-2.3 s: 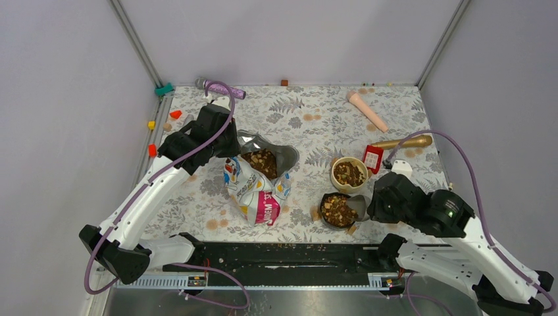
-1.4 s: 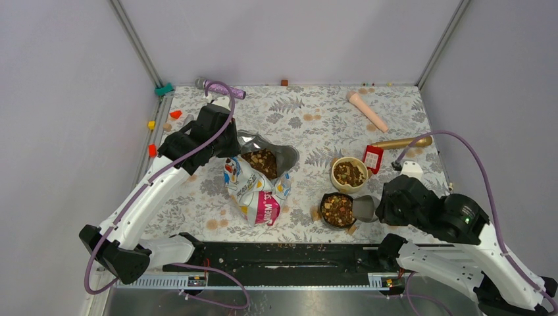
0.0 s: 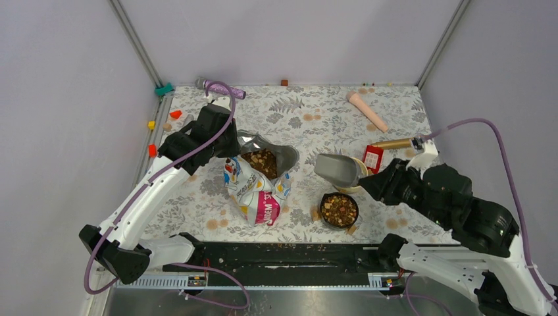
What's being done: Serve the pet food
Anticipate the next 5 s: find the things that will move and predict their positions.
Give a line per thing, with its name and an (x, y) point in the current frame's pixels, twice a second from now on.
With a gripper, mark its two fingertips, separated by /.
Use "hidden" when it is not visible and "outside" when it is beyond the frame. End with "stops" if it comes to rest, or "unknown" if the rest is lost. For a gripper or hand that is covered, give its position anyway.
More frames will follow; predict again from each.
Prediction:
metal scoop: (342, 172) (288, 157) (284, 162) (271, 162) (260, 166) (262, 164) (271, 160) (276, 163) (276, 165) (279, 161) (275, 157)
robot's right gripper: (359, 179)/(363, 179) (299, 158)/(305, 157) (282, 157)/(288, 156) (274, 168)/(279, 167) (271, 169)/(275, 171) (280, 171)/(282, 173) (294, 167)/(297, 168) (296, 169)/(299, 170) (297, 173)/(300, 174) (301, 173)/(302, 175) (296, 169)/(296, 171)

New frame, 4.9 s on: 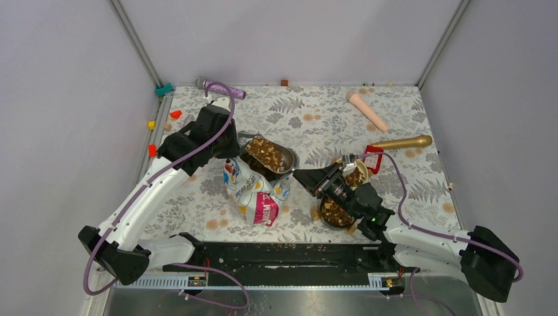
metal scoop: (273, 157) (286, 155) (306, 149) (341, 148) (359, 165) (362, 179) stops
robot's right gripper: (295, 170)/(294, 172) (308, 170)/(307, 172) (324, 169)/(323, 170) (354, 166)/(354, 168) (369, 181)/(371, 184) (370, 193)/(373, 196) (371, 194)/(374, 197) (369, 192)/(373, 195) (365, 187)/(369, 191) (364, 186)/(369, 190) (369, 188)/(374, 191)

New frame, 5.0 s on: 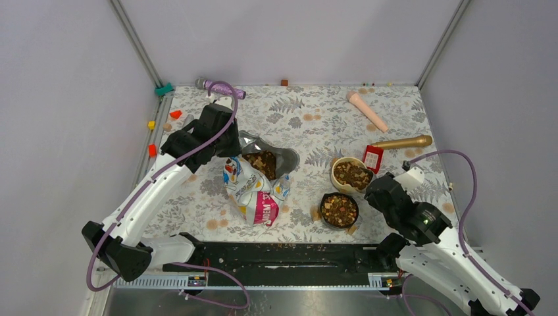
robot's right gripper: (369, 188)/(373, 191) (369, 187)/(374, 190) (366, 184)/(372, 186) (364, 180)/(369, 183) (366, 180)/(372, 182) (369, 179)/(374, 181) (366, 175)/(372, 177) (367, 173)/(373, 175) (371, 175)/(377, 176) (374, 172)/(381, 174) (375, 172)/(382, 173)

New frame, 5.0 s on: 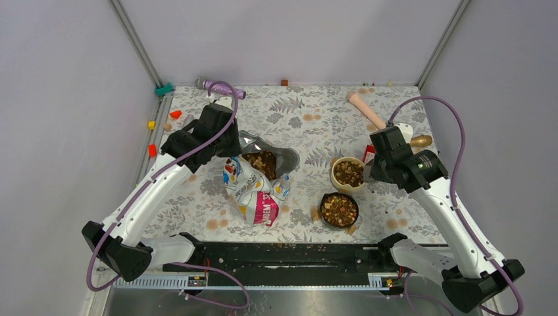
metal scoop: (371, 173) (371, 173) (376, 169) (366, 166) (327, 161) (306, 147) (306, 153) stops
robot's left gripper: (241, 148)/(241, 148) (241, 148)/(241, 148) (241, 148)/(241, 148) (241, 148)/(241, 148) (241, 148)/(241, 148) (241, 148)/(241, 148) (240, 148)/(241, 148) (240, 147)/(240, 147) (240, 147)/(240, 147) (238, 147)/(244, 146) (232, 138)/(247, 137)
robot's right gripper: (375, 172)/(382, 173) (375, 173)/(382, 174) (380, 171)/(387, 172) (373, 172)/(379, 173) (339, 168)/(342, 170) (316, 149)/(320, 151) (315, 152)/(320, 155) (324, 143)/(343, 152) (311, 174)/(329, 173) (264, 200)/(285, 187) (256, 185)/(275, 175)

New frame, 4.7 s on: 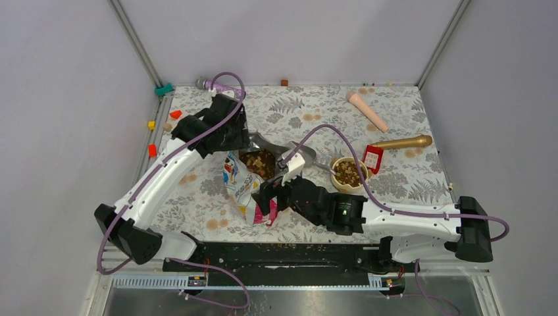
colourful pet food bag: (257, 178) (254, 177) (262, 181) (272, 185) (275, 187) (275, 187) (274, 186) (273, 183) (272, 179) (271, 174) (271, 174)
robot's left gripper: (230, 144)/(246, 142) (238, 135)/(242, 134) (223, 153)/(224, 153) (237, 179)/(248, 176) (212, 160)/(241, 158) (208, 174)/(233, 166) (219, 156)/(239, 144) (240, 171)/(258, 162) (240, 188)/(256, 181) (233, 194)/(253, 187) (229, 170)/(253, 168)
robot's right gripper: (253, 193)/(275, 180) (263, 178)/(268, 176) (282, 175)/(282, 175) (292, 168)/(292, 168) (295, 182)/(295, 182) (294, 177)/(294, 177) (291, 176)/(291, 176) (282, 169)/(282, 169) (275, 151)/(276, 149) (289, 149)/(305, 127) (319, 172)/(338, 158)

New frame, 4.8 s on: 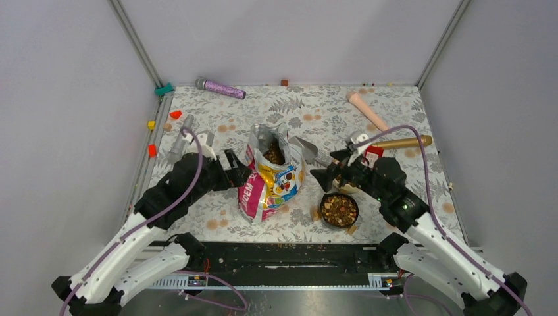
colourful pet food bag: (271, 174) (271, 174) (271, 174) (271, 174) (271, 174) (271, 174) (271, 173) (269, 177) (265, 186) stops
robot's left gripper: (228, 173)/(252, 170) (230, 166)/(254, 166) (245, 152)/(266, 152) (252, 143)/(272, 143) (248, 149)/(271, 149) (238, 157)/(256, 157) (242, 153)/(247, 153) (235, 156)/(236, 156) (229, 164)/(229, 164) (200, 165)/(230, 168) (216, 173)/(241, 186)
robot's right gripper: (311, 170)/(330, 153) (318, 176)/(336, 165) (317, 176)/(334, 166) (316, 176)/(334, 166) (309, 154)/(330, 147) (277, 134)/(299, 121) (287, 132)/(303, 122) (311, 128)/(311, 128) (306, 156)/(307, 155) (309, 151)/(333, 134) (299, 170)/(314, 145)

